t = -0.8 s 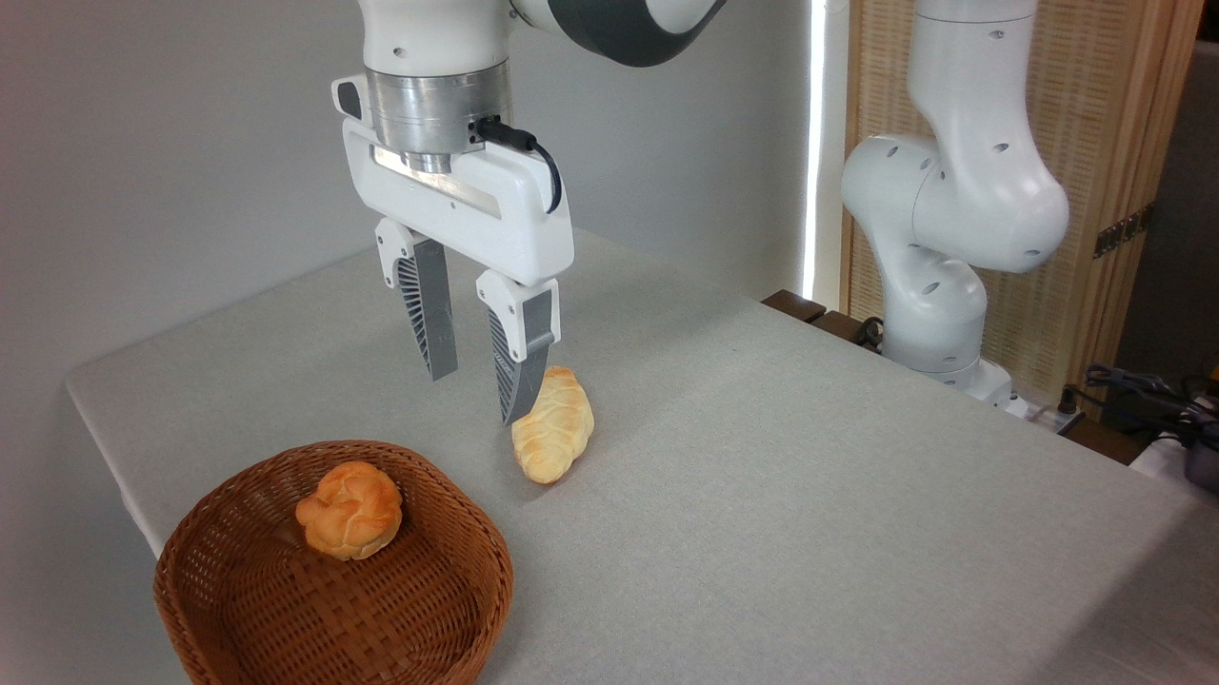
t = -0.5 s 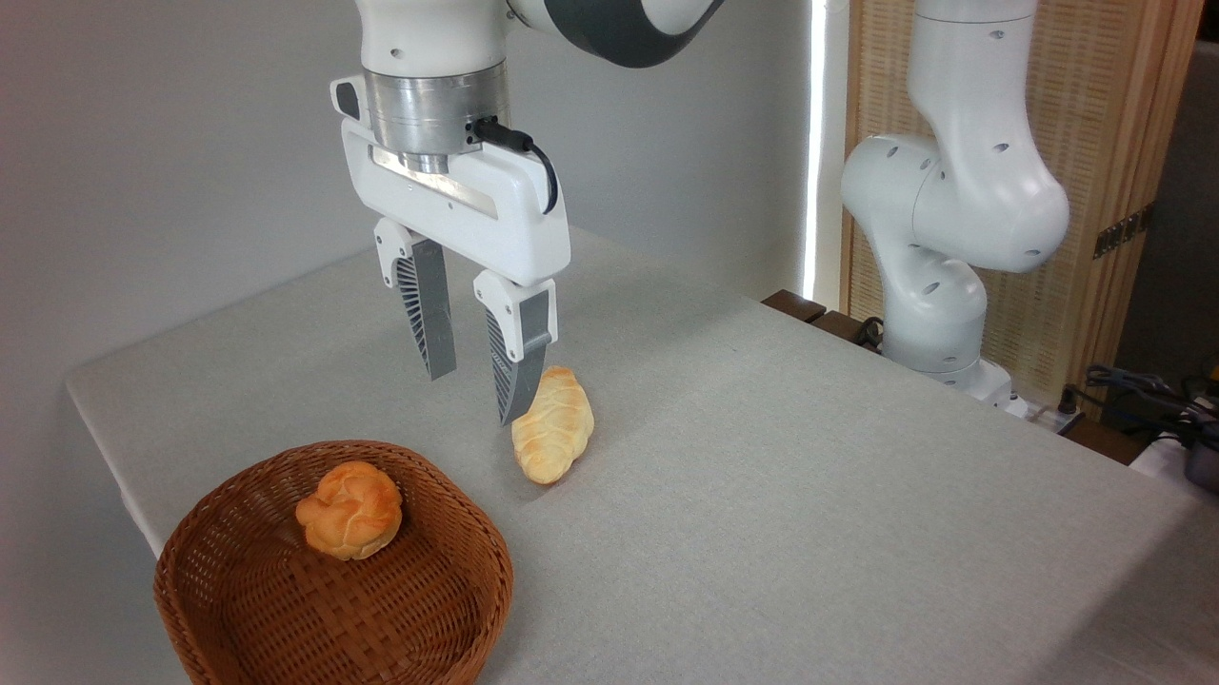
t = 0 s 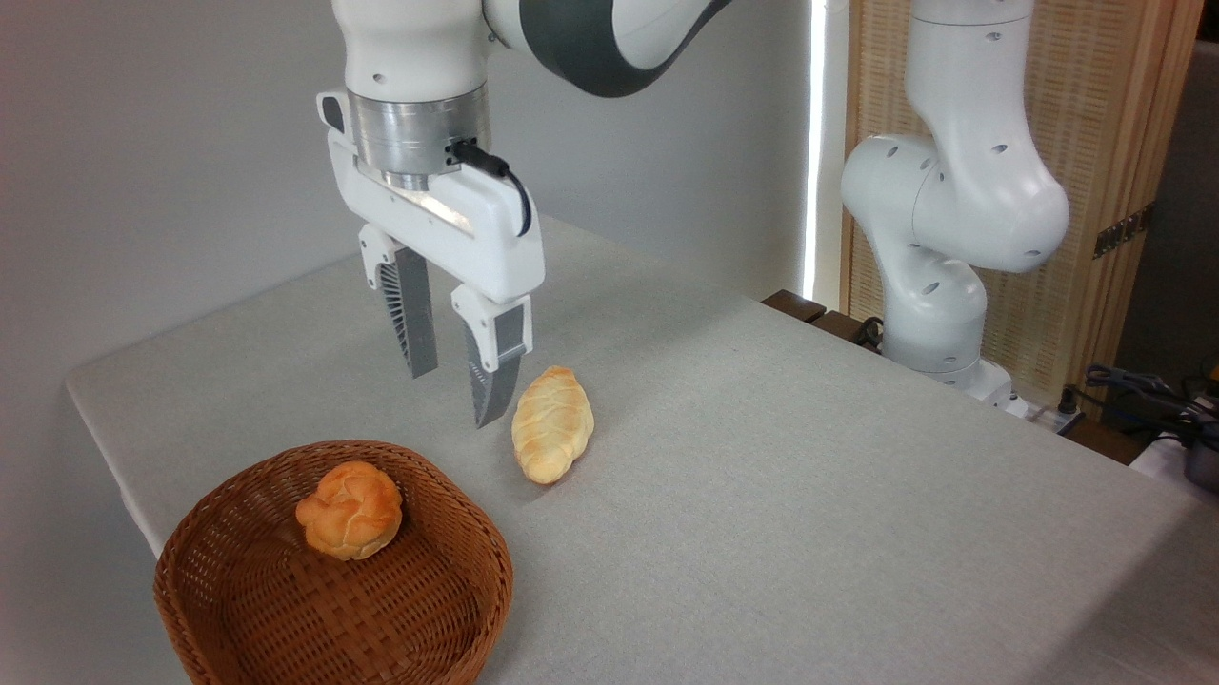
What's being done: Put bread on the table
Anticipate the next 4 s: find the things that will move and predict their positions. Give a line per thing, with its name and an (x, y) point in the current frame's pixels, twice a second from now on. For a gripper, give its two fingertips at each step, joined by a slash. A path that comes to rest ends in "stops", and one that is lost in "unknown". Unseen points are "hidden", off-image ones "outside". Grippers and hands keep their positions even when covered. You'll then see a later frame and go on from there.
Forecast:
round orange bread roll: (350, 510) (350, 510) (350, 510) (351, 510) (352, 513) (341, 509) (343, 432) (417, 416) (507, 419)
robot gripper: (423, 373)/(490, 424) (392, 410)/(452, 461) (362, 448)/(415, 498) (338, 480)/(385, 529) (344, 490)/(386, 540) (335, 488)/(374, 534) (337, 406)/(377, 450) (405, 392)/(448, 432) (487, 400)/(533, 435)

